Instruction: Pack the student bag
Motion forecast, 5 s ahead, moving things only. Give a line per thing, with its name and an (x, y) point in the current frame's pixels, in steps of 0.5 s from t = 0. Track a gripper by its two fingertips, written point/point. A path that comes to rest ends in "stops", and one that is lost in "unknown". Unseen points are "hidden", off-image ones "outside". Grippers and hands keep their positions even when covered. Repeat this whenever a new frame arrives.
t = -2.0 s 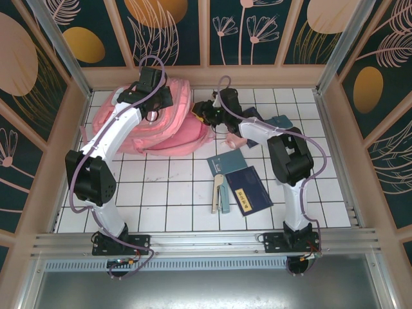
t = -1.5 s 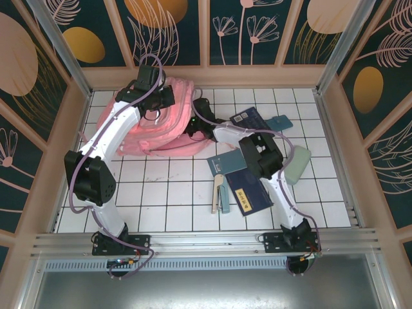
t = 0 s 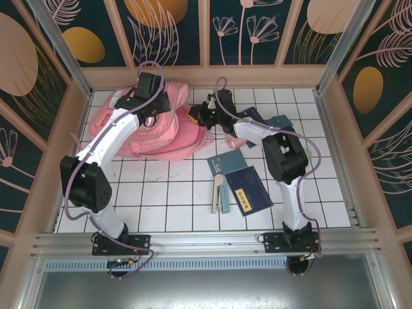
navy book with white barcode: (252, 127) (252, 127) (252, 127) (252, 127) (252, 127) (248, 126) (239, 122) (233, 119) stops
navy book with yellow label: (249, 191) (249, 191) (249, 191) (250, 194) (250, 198) stops
pink pencil sharpener: (236, 138) (236, 138) (236, 138) (229, 142) (224, 146) stops
robot's left gripper: (160, 103)/(160, 103) (163, 116)/(171, 114) (184, 117)/(195, 115) (195, 113)/(205, 111) (206, 120)/(215, 117) (212, 124)/(221, 120) (215, 123)/(224, 119) (213, 123)/(222, 120) (216, 124)/(224, 121) (218, 119)/(224, 115) (225, 120)/(230, 115)
robot's right gripper: (188, 114)/(189, 116) (222, 117)/(226, 121) (249, 128)/(254, 131) (235, 128)/(240, 131) (238, 128)/(244, 131) (255, 131)/(261, 134) (234, 124)/(241, 128) (246, 119)/(253, 122) (239, 121)/(246, 124) stops

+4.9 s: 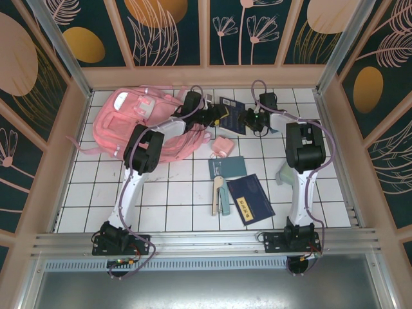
pink backpack: (149, 124) (149, 124) (149, 124) (149, 124) (149, 124) (149, 124) (149, 124) (149, 124) (148, 122) (148, 117) (148, 116)
navy book with white barcode: (232, 117) (232, 117) (235, 107) (238, 97) (236, 102) (235, 107) (233, 111) (230, 113) (220, 113) (199, 114) (183, 113)
robot's left gripper: (223, 118)/(228, 113) (226, 122)/(227, 121) (230, 111)/(231, 110) (232, 104)/(232, 103) (227, 108)/(229, 106) (194, 105)/(202, 102) (180, 123)/(191, 125) (177, 129)/(178, 129) (176, 118)/(177, 118) (159, 93)/(160, 93) (153, 88)/(153, 87)
robot's right gripper: (239, 120)/(245, 124) (240, 122)/(246, 126) (253, 101)/(259, 108) (247, 99)/(250, 106) (248, 103)/(248, 103) (249, 106)/(249, 106) (246, 112)/(246, 112) (244, 113)/(245, 113) (234, 115)/(234, 115) (215, 115)/(215, 115) (185, 112)/(185, 112)

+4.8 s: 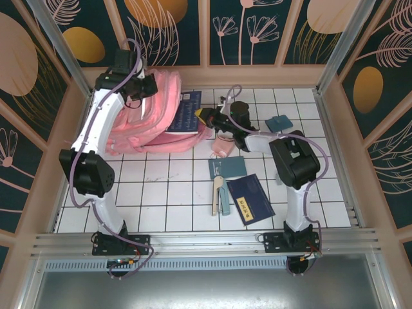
pink backpack: (147, 115) (149, 116) (148, 117) (147, 118) (145, 121) (144, 124) stops
navy book with yellow label: (250, 199) (250, 199) (250, 199) (250, 199) (250, 199) (250, 199) (250, 196) (245, 178) (248, 147) (248, 147) (248, 152)
small teal notebook: (227, 167) (227, 167) (227, 167) (227, 167) (227, 167) (227, 167) (226, 166) (220, 155) (216, 141) stops
pink pencil sharpener: (223, 147) (223, 147) (223, 147) (223, 147) (223, 147) (223, 147) (222, 145) (216, 133) (206, 119) stops
robot's left gripper: (153, 89)/(154, 89) (158, 88)/(158, 88) (160, 90)/(160, 89) (158, 91)/(158, 91) (160, 107)/(161, 107) (159, 112)/(167, 109) (163, 106)/(172, 103) (169, 108)/(177, 105) (185, 114)/(193, 112) (207, 129)/(215, 128) (224, 155)/(231, 152)
robot's right gripper: (197, 113)/(197, 113) (170, 118)/(170, 118) (150, 114)/(153, 119) (164, 112)/(169, 119) (196, 115)/(201, 119) (233, 153)/(233, 153) (246, 185)/(247, 185) (240, 166)/(240, 167) (239, 140)/(239, 140) (254, 131)/(262, 135) (256, 132)/(266, 137)

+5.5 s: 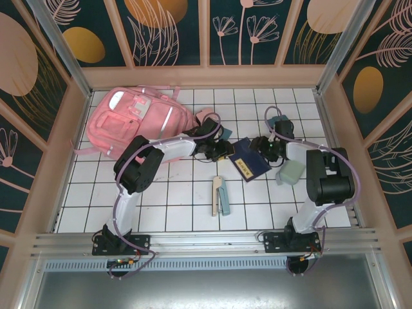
navy book with yellow label: (248, 159) (238, 165) (229, 167) (227, 167) (226, 167) (226, 165) (231, 161) (241, 148) (241, 144) stops
small teal notebook: (216, 141) (210, 139) (208, 138) stops
blue and cream stapler: (221, 196) (218, 197) (212, 199) stops
robot's left gripper: (225, 157)/(232, 153) (225, 155)/(232, 152) (221, 155)/(229, 152) (208, 153)/(217, 152) (211, 163)/(216, 161) (212, 161)/(215, 160) (216, 162)/(221, 161) (200, 129)/(208, 128) (173, 123)/(181, 125) (167, 126)/(177, 129) (169, 127)/(178, 130)
robot's right gripper: (252, 147)/(261, 153) (246, 156)/(251, 161) (245, 158)/(251, 164) (246, 159)/(253, 164) (236, 161)/(243, 165) (234, 153)/(237, 158) (236, 157)/(237, 158) (248, 141)/(248, 142) (248, 137)/(249, 138) stops

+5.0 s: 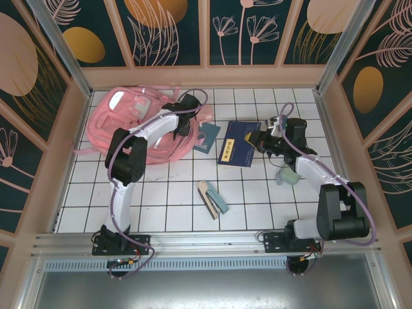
pink backpack: (142, 126) (142, 126) (144, 123) (146, 121) (148, 120) stops
navy book with yellow label: (239, 144) (232, 143) (216, 132) (198, 120) hidden hidden hidden hidden hidden hidden hidden
robot's left gripper: (168, 127)/(178, 130) (172, 130)/(172, 130) (168, 107)/(169, 107) (155, 93)/(156, 93) stops
robot's right gripper: (246, 138)/(246, 139) (239, 138)/(240, 139) (224, 127)/(224, 128) (198, 113)/(198, 114) (168, 104)/(169, 105) (155, 107)/(155, 108) (158, 112)/(163, 118) (165, 123)/(165, 124) (154, 118)/(154, 118) (155, 119)/(158, 122) (160, 122)/(164, 126)

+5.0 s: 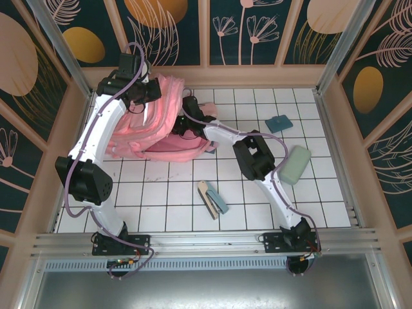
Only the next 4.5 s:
pink backpack: (149, 121) (150, 121) (150, 122) (144, 123) (140, 124) (140, 126) (142, 127) (147, 130) stops
small teal notebook: (208, 138) (208, 138) (208, 138) (208, 138) (208, 138) (208, 138) (212, 137) (235, 143) (238, 146) (239, 147)
robot's left gripper: (156, 93)/(156, 92) (157, 94)/(158, 93) (160, 95)/(161, 95) (148, 94)/(148, 94) (144, 97)/(144, 97) (153, 105)/(153, 105) (160, 108)/(161, 107) (169, 113)/(172, 112) (193, 122)/(200, 120) (216, 147)/(222, 145)
robot's right gripper: (160, 122)/(164, 126) (157, 124)/(158, 125) (150, 118)/(153, 122) (157, 118)/(163, 124) (193, 126)/(198, 129) (213, 124)/(216, 125) (215, 126)/(217, 127) (247, 137)/(248, 138) (247, 133)/(254, 138) (252, 136)/(262, 142)

